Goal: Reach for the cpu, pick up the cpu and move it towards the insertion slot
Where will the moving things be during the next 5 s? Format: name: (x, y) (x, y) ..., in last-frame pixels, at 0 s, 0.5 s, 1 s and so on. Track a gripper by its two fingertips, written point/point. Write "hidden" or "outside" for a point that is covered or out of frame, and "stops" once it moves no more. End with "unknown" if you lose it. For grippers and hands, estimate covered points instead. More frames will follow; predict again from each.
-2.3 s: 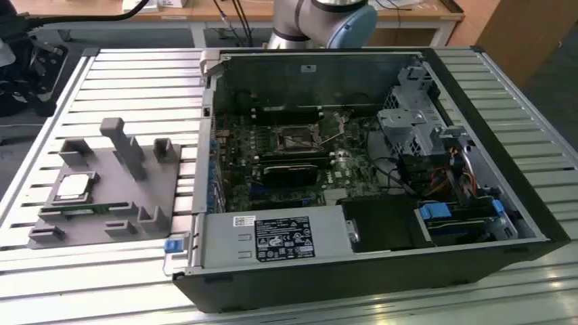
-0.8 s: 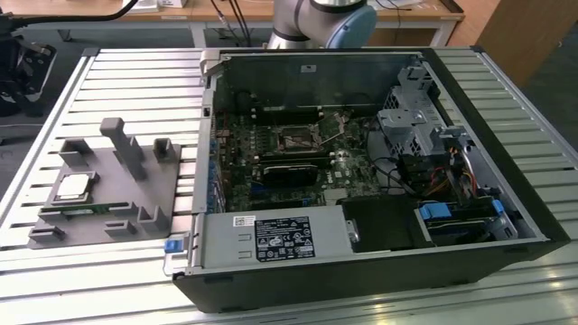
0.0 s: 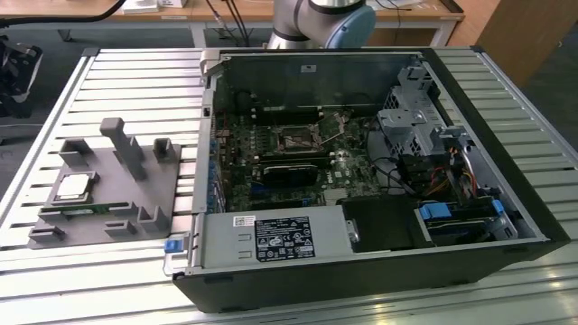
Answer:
black robot gripper: (22, 116)/(23, 89) (20, 118)/(16, 96) (18, 120)/(9, 103) (16, 122)/(1, 111) (27, 126)/(0, 123) (41, 130)/(0, 134) (52, 133)/(0, 140) (57, 137)/(4, 144) (60, 142)/(9, 148) (63, 146)/(13, 151) (66, 151)/(18, 155)

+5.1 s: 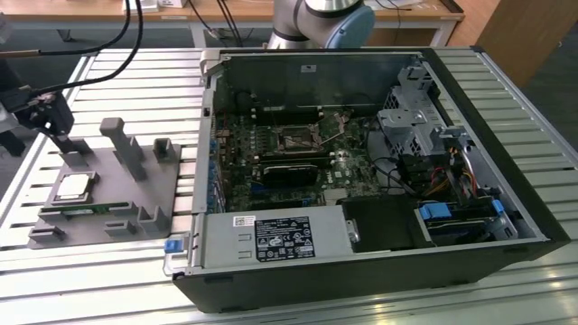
black robot gripper: (67, 152)/(19, 155) (68, 155)/(21, 159) (70, 158)/(23, 161) (71, 162)/(26, 164) (74, 164)/(28, 167) (76, 167)/(31, 169) (78, 169)/(33, 172) (79, 172)/(35, 174) (81, 174)/(37, 177) (83, 176)/(40, 180) (85, 179)/(42, 182)

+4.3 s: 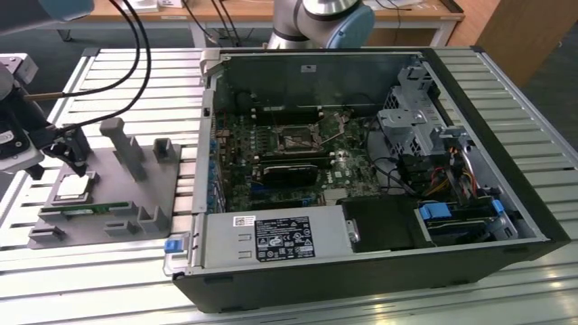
black robot gripper: (82, 175)/(39, 179) (84, 178)/(41, 181) (86, 181)/(44, 184) (89, 184)/(46, 186) (91, 186)/(49, 189) (92, 187)/(51, 191) (93, 188)/(51, 191) (93, 188)/(52, 191) (93, 188)/(53, 191) stops

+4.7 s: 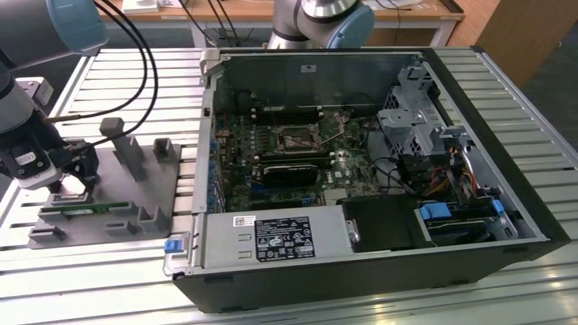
black robot gripper: (90, 188)/(57, 190) (90, 188)/(57, 190) (89, 187)/(57, 190) (88, 187)/(58, 190) (88, 187)/(58, 190) (86, 185)/(56, 189) (85, 183)/(54, 187) (84, 182)/(53, 186) stops

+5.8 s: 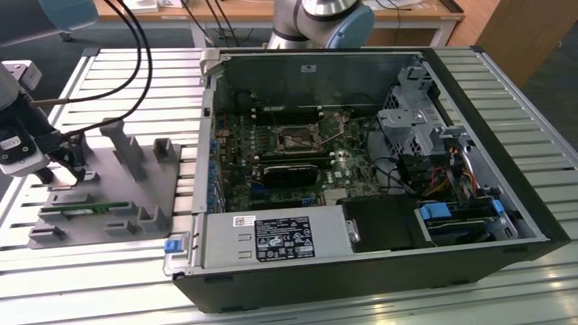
silver cpu chip: (63, 176) (62, 175) (60, 173) (58, 171) (56, 169) (54, 167) (53, 165) (51, 163) (49, 161) (48, 159) (46, 157)
black robot gripper: (80, 178)/(48, 181) (79, 177)/(47, 180) (78, 175)/(45, 178) (76, 172)/(42, 176) (74, 171)/(41, 174) (73, 169)/(39, 173) (71, 167)/(37, 171) (70, 166)/(35, 169) (68, 164)/(33, 167) (66, 161)/(31, 165) (64, 159)/(29, 163)

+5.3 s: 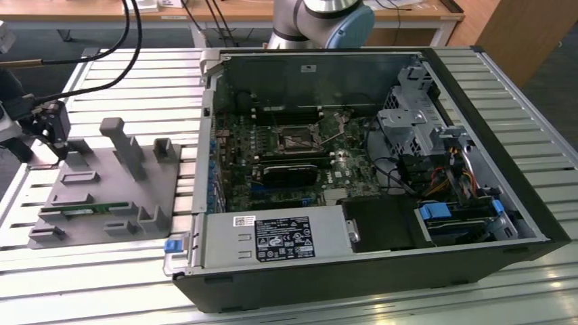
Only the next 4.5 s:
silver cpu chip: (45, 156) (41, 152) (37, 148) (34, 145) (30, 141) (26, 137) (22, 133) (19, 130) (16, 127) (13, 124)
black robot gripper: (63, 158)/(28, 162) (60, 154)/(23, 157) (57, 150)/(19, 153) (54, 146)/(15, 150) (51, 142)/(11, 145) (47, 138)/(6, 141) (43, 134)/(3, 138) (41, 131)/(0, 135) (38, 128)/(0, 131) (35, 125)/(0, 128)

